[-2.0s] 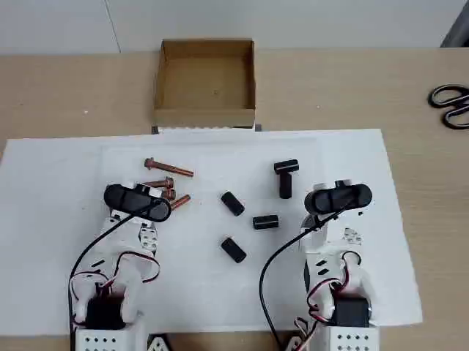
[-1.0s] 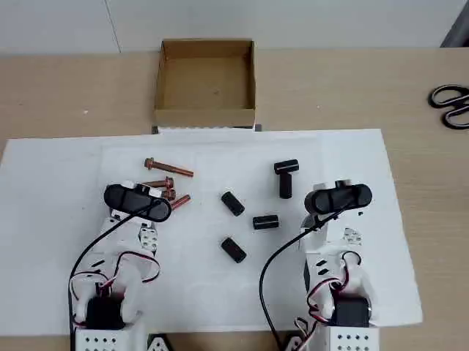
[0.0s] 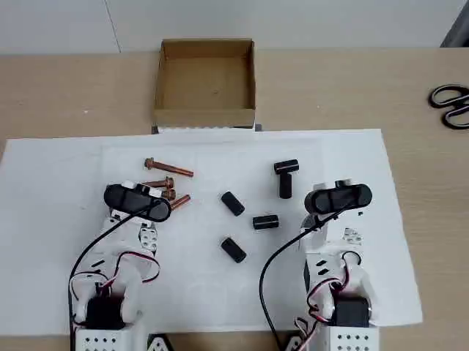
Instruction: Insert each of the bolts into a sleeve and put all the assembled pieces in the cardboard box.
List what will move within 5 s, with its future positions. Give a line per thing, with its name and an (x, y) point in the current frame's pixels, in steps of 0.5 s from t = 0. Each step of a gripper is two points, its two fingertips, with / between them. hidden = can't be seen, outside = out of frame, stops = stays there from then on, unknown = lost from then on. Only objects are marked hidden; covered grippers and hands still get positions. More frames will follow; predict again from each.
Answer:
left gripper: (138, 203)/(144, 204) (138, 203)/(144, 204) (138, 203)/(144, 204) (143, 204)/(149, 205) (139, 196)/(145, 198) (135, 189)/(141, 190) (133, 185)/(140, 186) (140, 196)/(147, 196) (144, 200)/(150, 201) stops
right gripper: (315, 207)/(321, 205) (315, 207)/(321, 205) (315, 207)/(321, 205) (315, 207)/(321, 205) (308, 193)/(314, 192) (300, 179)/(307, 178) (291, 169)/(300, 168) (278, 175)/(293, 173) (275, 182)/(295, 179) (275, 186)/(295, 183) (276, 187)/(294, 185)

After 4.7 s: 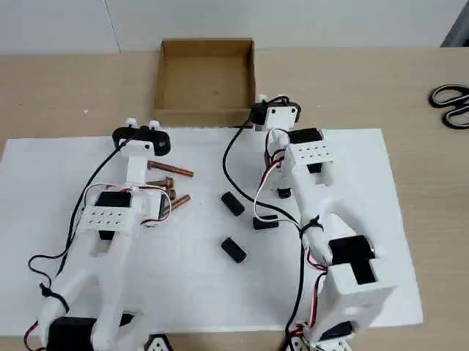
black sleeve: (285, 186) (284, 186) (283, 186) (311, 191) (358, 192) (373, 227) (379, 237) (388, 241) stops
left gripper: (144, 201)/(151, 202) (144, 201)/(151, 202) (144, 201)/(151, 202) (133, 185)/(140, 186) (114, 159)/(121, 159) (127, 169)/(136, 166) (145, 168)/(158, 161) (145, 173)/(161, 161) (141, 174)/(157, 161) (138, 175)/(154, 160) (141, 179)/(157, 160)
right gripper: (276, 187)/(295, 185) (276, 188)/(292, 185) (276, 188)/(289, 184) (305, 189)/(319, 188) (351, 186)/(366, 189) (367, 221)/(381, 226) (373, 231)/(387, 237) (383, 235)/(396, 242) stops

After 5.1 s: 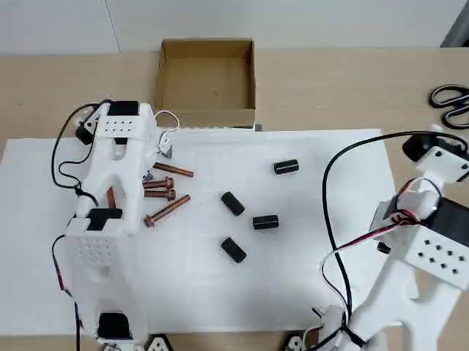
black sleeve: (388, 241) (388, 241) (386, 240) (373, 226) (360, 226) (342, 236) (286, 228) (242, 229) (230, 232) (226, 235) (222, 238)
copper-colored bolt: (169, 167) (168, 173) (167, 168) (167, 140) (156, 119) (139, 122) (130, 175) (166, 193) (180, 200) (189, 203) (196, 206)
left gripper: (144, 180)/(160, 160) (150, 176)/(159, 165) (152, 166)/(160, 159) (153, 136)/(161, 129) (140, 109)/(153, 102) (121, 107)/(140, 100) (112, 165)/(130, 156) (147, 184)/(163, 176) (162, 190)/(177, 182) (172, 191)/(188, 185) (180, 193)/(196, 188)
right gripper: (383, 235)/(396, 242) (383, 235)/(396, 242) (380, 233)/(394, 240) (365, 224)/(381, 227) (352, 226)/(369, 226) (333, 236)/(351, 233) (275, 230)/(294, 222) (231, 234)/(250, 223) (220, 238)/(238, 225) (216, 241)/(233, 228) (213, 244)/(230, 230)

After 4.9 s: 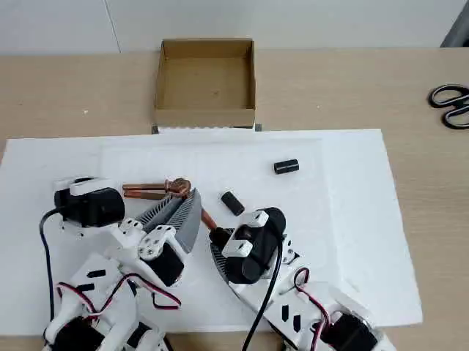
black sleeve: (222, 238) (222, 238) (222, 238) (222, 238) (222, 238) (219, 239) (218, 239) (217, 236) (218, 237) (225, 231) (244, 219)
copper-colored bolt: (196, 206) (196, 208) (196, 209) (201, 214) (206, 220) (212, 235) (210, 234) (215, 233) (215, 234) (223, 229) (243, 215)
left gripper: (180, 193)/(196, 188) (180, 194)/(196, 189) (180, 196)/(196, 191) (185, 201)/(201, 197) (191, 207)/(208, 205) (199, 225)/(215, 223) (198, 224)/(215, 222) (200, 222)/(229, 232) (190, 216)/(220, 227) (175, 211)/(199, 220) (158, 206)/(174, 211)
right gripper: (213, 244)/(230, 230) (213, 244)/(230, 230) (213, 244)/(230, 230) (212, 244)/(230, 230) (212, 244)/(230, 230) (211, 247)/(223, 228) (210, 246)/(221, 225) (210, 242)/(222, 222) (210, 242)/(222, 222) (216, 237)/(230, 220) (234, 222)/(251, 211)

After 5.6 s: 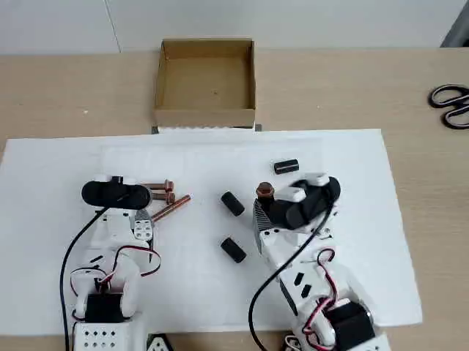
black sleeve: (267, 204) (243, 139) (229, 84) (224, 66) hidden hidden hidden hidden (245, 101) stops
copper-colored bolt: (266, 200) (242, 135) (227, 80) (223, 62) hidden hidden hidden hidden (244, 94) stops
right gripper: (256, 203)/(276, 200) (234, 141)/(252, 136) (219, 88)/(236, 82) (215, 69)/(232, 64) (217, 87)/(237, 80) (227, 89)/(247, 84) (238, 129)/(257, 125) (238, 170)/(257, 164) (227, 203)/(245, 193) (226, 205)/(244, 195) (225, 206)/(241, 196)

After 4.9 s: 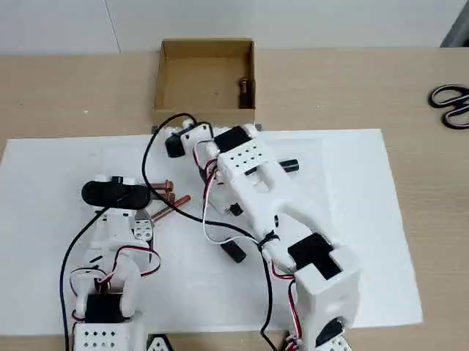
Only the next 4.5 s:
left gripper: (137, 200)/(143, 200) (137, 200)/(142, 200) (136, 200)/(142, 200) (130, 200)/(136, 200) (124, 195)/(130, 196) (119, 187)/(125, 188) (118, 178)/(125, 181) (130, 183)/(134, 193) (142, 180)/(142, 195) (149, 179)/(149, 195)
right gripper: (224, 206)/(242, 196) (226, 206)/(240, 197) (228, 199)/(240, 192) (270, 185)/(284, 181) (319, 199)/(334, 200) (348, 224)/(364, 227) stops

